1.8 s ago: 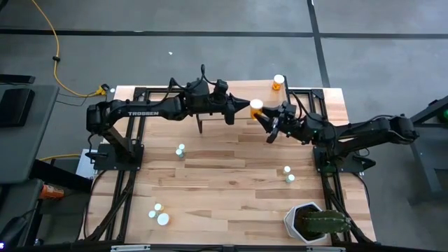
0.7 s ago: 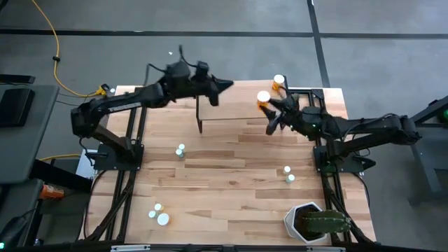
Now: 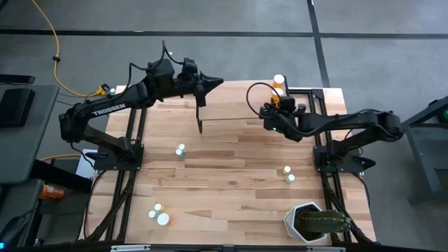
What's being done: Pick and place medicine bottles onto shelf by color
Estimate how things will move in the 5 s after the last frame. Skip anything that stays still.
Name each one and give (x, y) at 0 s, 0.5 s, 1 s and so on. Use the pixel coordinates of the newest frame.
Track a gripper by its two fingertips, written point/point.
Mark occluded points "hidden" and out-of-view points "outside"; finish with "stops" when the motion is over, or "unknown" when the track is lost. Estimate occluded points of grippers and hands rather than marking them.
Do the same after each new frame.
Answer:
robot's right gripper: (272, 98)/(279, 98) (270, 98)/(277, 98) (270, 98)/(278, 98) (269, 99)/(278, 98) (267, 100)/(278, 99) (270, 97)/(281, 94) (275, 91)/(286, 87) (260, 105)/(260, 105) (267, 99)/(267, 99) (276, 95)/(276, 95) (273, 90)/(273, 90)

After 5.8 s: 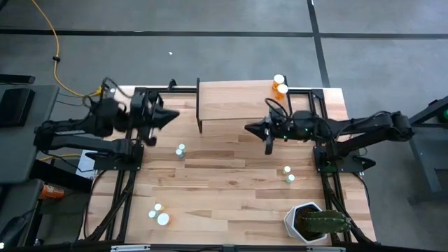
orange pill bottle with white cap: (165, 219) (165, 219) (165, 219) (165, 219) hidden hidden hidden hidden hidden hidden (186, 176)
robot's left gripper: (180, 113)/(180, 113) (176, 123)/(176, 123) (187, 133)/(185, 140) (175, 188)/(168, 202) (168, 211)/(162, 226) (168, 213)/(161, 227) (168, 214)/(161, 227) (166, 210)/(160, 223) (168, 211)/(163, 222) (169, 209)/(164, 220) (188, 168)/(185, 180)

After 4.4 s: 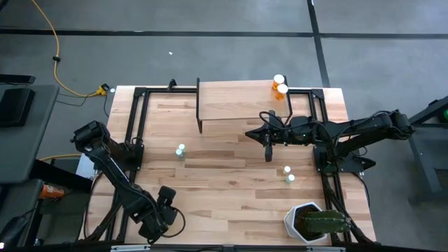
orange pill bottle with white cap: hidden (180, 188) (211, 126) (227, 113) (227, 114) (230, 116) (234, 116) (248, 116) (263, 117) (275, 115) (279, 107)
robot's left gripper: (169, 211)/(164, 221) (180, 181)/(177, 192) (209, 120)/(210, 131) (224, 107)/(226, 118) (224, 109)/(226, 119) (227, 111)/(228, 122) (227, 111)/(228, 122) (227, 111)/(228, 122) (223, 105)/(224, 118) (230, 104)/(231, 117) (239, 110)/(240, 121)
robot's right gripper: (245, 134)/(245, 134) (245, 131)/(245, 131) (255, 117)/(256, 115) (241, 125)/(246, 109) (227, 125)/(231, 109) (224, 125)/(229, 109) (225, 122)/(228, 110) (226, 121)/(228, 111) (240, 118)/(243, 108) (272, 121)/(277, 114) (272, 106)/(280, 102)

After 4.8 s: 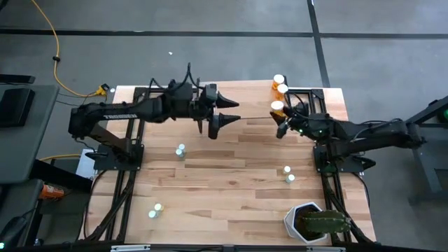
robot's right gripper: (270, 112)/(276, 106) (274, 103)/(282, 101) (272, 103)/(281, 102) (269, 102)/(278, 101) (269, 103)/(278, 101) (267, 104)/(278, 102) (268, 103)/(280, 100) (272, 98)/(284, 95) (263, 98)/(269, 95) (260, 107)/(261, 107) (265, 114)/(265, 114)

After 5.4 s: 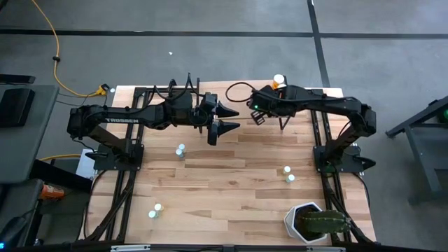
robot's left gripper: (239, 114)/(240, 124) (239, 114)/(240, 124) (239, 114)/(240, 124) (239, 114)/(240, 124) (239, 114)/(240, 124) (239, 114)/(240, 124) (239, 113)/(240, 124) (239, 113)/(240, 123) (230, 103)/(231, 114) (186, 105)/(185, 117) (180, 115)/(178, 127)
robot's right gripper: (269, 107)/(269, 107) (276, 102)/(276, 102) (274, 104)/(274, 104) (277, 103)/(277, 103) (269, 99)/(269, 99) (269, 79)/(269, 79) (271, 79)/(271, 79) (274, 78)/(274, 78) (270, 73)/(270, 73) (242, 109)/(242, 109) (241, 127)/(241, 127)

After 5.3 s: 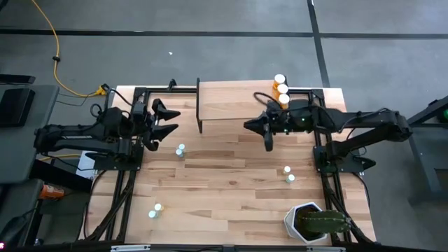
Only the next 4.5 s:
robot's right gripper: (244, 126)/(244, 125) (281, 159)/(289, 150) (283, 171)/(295, 168) (282, 173)/(292, 170) (280, 172)/(290, 169) (284, 171)/(289, 170) (277, 166)/(281, 163) (258, 111)/(262, 108) (260, 89)/(264, 86) (265, 87)/(269, 85)

